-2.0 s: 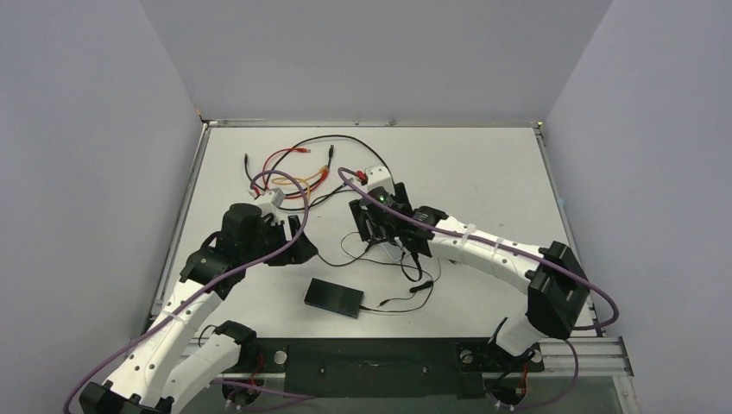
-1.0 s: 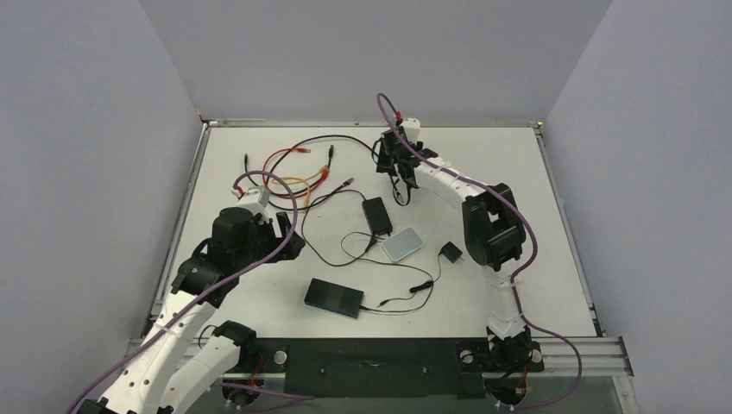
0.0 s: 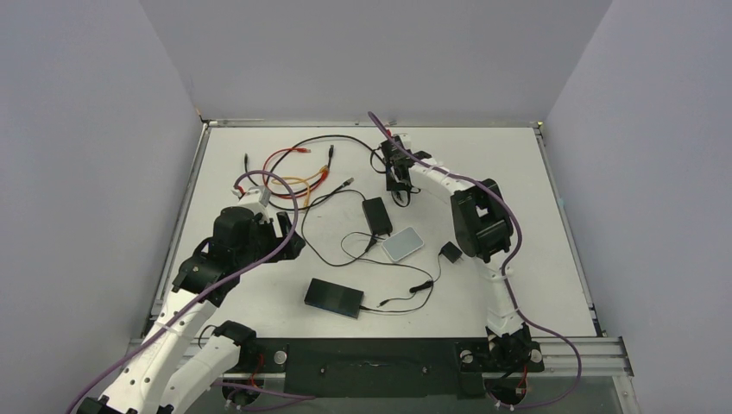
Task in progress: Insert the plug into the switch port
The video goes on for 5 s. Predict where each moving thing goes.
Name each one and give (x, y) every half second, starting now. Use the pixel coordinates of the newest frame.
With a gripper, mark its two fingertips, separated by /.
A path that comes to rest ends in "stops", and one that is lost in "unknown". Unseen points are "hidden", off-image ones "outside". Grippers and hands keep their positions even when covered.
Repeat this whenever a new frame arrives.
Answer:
long black ethernet cable: (318, 168) (320, 167) (328, 148) (335, 135) (332, 121) (348, 126) (349, 156) (326, 166) (313, 163) (307, 162) (302, 165)
red cable: (291, 173) (292, 173) (305, 169) (313, 167) (321, 168) stops
yellow cable: (300, 184) (301, 184) (303, 183) (306, 182) (319, 186) (330, 191) (327, 196) stops
short black cable: (289, 182) (289, 182) (291, 180) (292, 180) (299, 184) (304, 187) stops
robot's left gripper: (278, 243)/(303, 241) (277, 243)/(303, 241) (277, 242)/(302, 240) (272, 240)/(298, 238) (266, 238)/(292, 236) (275, 237)/(299, 238) (322, 248)/(332, 252) (328, 247)/(330, 255) (331, 246)/(331, 254) (335, 241)/(335, 248) (338, 238)/(338, 246)
robot's right gripper: (394, 189)/(400, 188) (401, 186)/(404, 186) (418, 140)/(421, 140) (410, 119)/(413, 118) (409, 95)/(414, 94) (433, 141)/(438, 140) (421, 192)/(424, 191) (379, 215)/(382, 214) (356, 205)/(357, 204) (350, 207)/(351, 206) (338, 209)/(340, 208)

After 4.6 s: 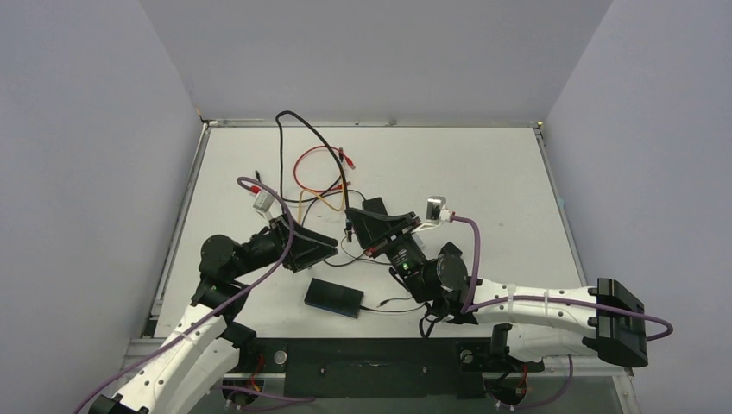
long black ethernet cable: (307, 162) (300, 166) (295, 168) (295, 168) (294, 168) (296, 167) (280, 141) (247, 84) (242, 113) (314, 183) (353, 207)
short black cable: (304, 186) (304, 186) (304, 186) (304, 186) (304, 186) (304, 186) (306, 185) (309, 184) (316, 200) (328, 230) (337, 225)
robot's left gripper: (336, 241)/(336, 248) (338, 238)/(339, 246) (339, 238)/(340, 246) (340, 238)/(340, 243) (341, 239)/(341, 242) (342, 239)/(342, 240) (327, 188)/(330, 189) (315, 75)/(320, 78) (317, 77)/(321, 82) (370, 218)/(373, 222) (371, 289)/(372, 294)
robot's right gripper: (347, 208)/(349, 208) (337, 209)/(339, 209) (331, 214)/(334, 213) (331, 214)/(333, 214) (331, 216)/(333, 215) (330, 217)/(333, 216) (392, 208)/(406, 205) (427, 215)/(440, 210) (453, 221)/(466, 215) (446, 229)/(463, 219) (418, 274)/(427, 255)

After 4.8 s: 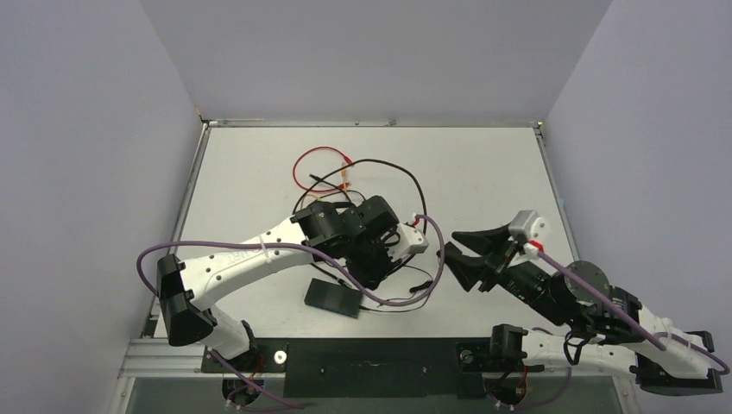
long black ethernet cable: (355, 207) (351, 208) (349, 209) (348, 210) (348, 215) (349, 217) (354, 225) (365, 230) (370, 231) stops
robot's left gripper: (373, 282)/(375, 286) (348, 299)/(350, 304) (342, 305)/(344, 310) (338, 308)/(340, 313) (333, 311)/(334, 316) (328, 309)/(330, 313) (338, 304)/(339, 309) (336, 285)/(344, 302) (334, 276)/(343, 304) (335, 275)/(346, 295) (345, 273)/(356, 289)
robot's right gripper: (435, 250)/(448, 234) (419, 319)/(420, 291) (399, 313)/(400, 282) (374, 297)/(374, 267) (363, 292)/(362, 277) (359, 293)/(358, 284) (357, 297)/(357, 293) (368, 293)/(368, 289) (374, 291)/(374, 287) (376, 284)/(377, 281) (374, 282)/(375, 279)

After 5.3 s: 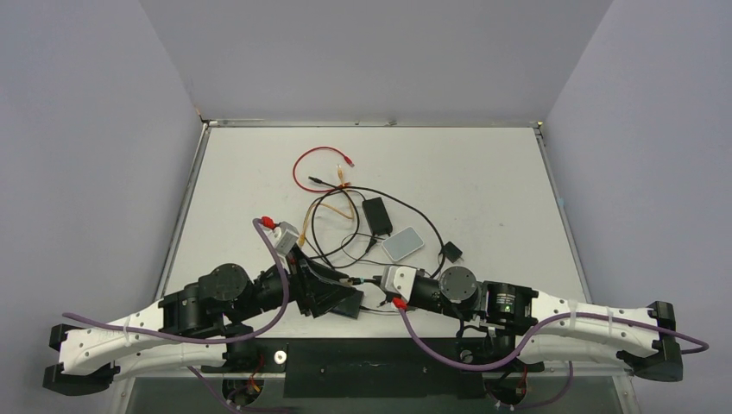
long black ethernet cable: (372, 231) (371, 231) (367, 234) (367, 237) (368, 238) (368, 238) (368, 238) (368, 238) (375, 239) (385, 241) (397, 253)
robot's left gripper: (348, 277)/(356, 287) (352, 280)/(354, 283) (354, 287)/(356, 290) (355, 305)/(356, 310) (350, 303)/(351, 308) (348, 303)/(349, 308) (348, 303)/(349, 308) (347, 302)/(348, 307) (339, 280)/(348, 300) (323, 262)/(341, 272) (305, 266)/(320, 266)
robot's right gripper: (371, 281)/(372, 277) (372, 279)/(373, 275) (376, 297)/(379, 273) (373, 300)/(371, 274) (366, 316)/(361, 295) (359, 314)/(355, 300) (355, 312)/(352, 302) (353, 310)/(351, 304) (354, 299)/(353, 294) (371, 303)/(372, 298) (359, 328)/(359, 324)

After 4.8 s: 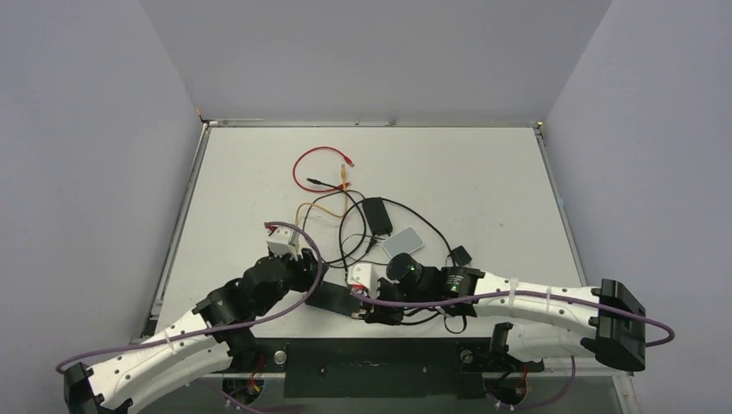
black network switch: (334, 297) (334, 297) (337, 297) (342, 291) (347, 287) stops
robot's left gripper: (309, 261)/(326, 265) (311, 268)/(324, 268) (317, 271)/(326, 271) (326, 272)/(329, 272) (326, 285)/(329, 285) (322, 285)/(326, 285) (324, 283)/(329, 282) stops
robot's right gripper: (366, 320)/(366, 315) (354, 329)/(354, 325) (350, 324)/(351, 320) (362, 306)/(363, 302) (373, 295)/(375, 292) (370, 309)/(371, 305) (363, 308)/(365, 304) (361, 310)/(363, 306) (359, 312)/(361, 308) stops

